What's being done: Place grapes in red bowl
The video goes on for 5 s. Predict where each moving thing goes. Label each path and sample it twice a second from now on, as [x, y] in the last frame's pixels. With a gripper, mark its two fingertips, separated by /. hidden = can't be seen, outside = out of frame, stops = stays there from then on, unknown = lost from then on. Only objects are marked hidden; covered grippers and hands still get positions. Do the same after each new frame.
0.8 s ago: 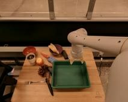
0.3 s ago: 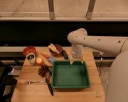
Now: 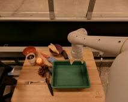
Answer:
robot's right gripper: [72, 64]/[83, 63] [72, 64]/[83, 63] [72, 64]/[83, 63] [72, 64]/[83, 63] [65, 60]/[75, 58] [54, 60]/[65, 56] [55, 60]/[65, 56] [46, 62]/[56, 58] [41, 63]/[51, 59] [40, 66]/[50, 62] [40, 71]/[50, 67]

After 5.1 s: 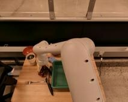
bunch of dark grapes: [44, 71] [43, 72] [42, 72] [46, 65] [49, 59] [52, 52] [51, 49] [49, 46] [42, 45] [33, 46] [30, 47]
black-handled metal utensil: [49, 81] [48, 80] [49, 85] stops
robot's right gripper: [40, 71]/[50, 68] [39, 72]/[49, 69] [39, 73]/[45, 70] [42, 71]/[43, 70] [46, 64]/[47, 64] [51, 53]/[52, 53] [49, 45]/[50, 45] [49, 45]/[50, 45] [42, 44]/[43, 44] [34, 45]/[35, 44] [30, 46]/[31, 46]

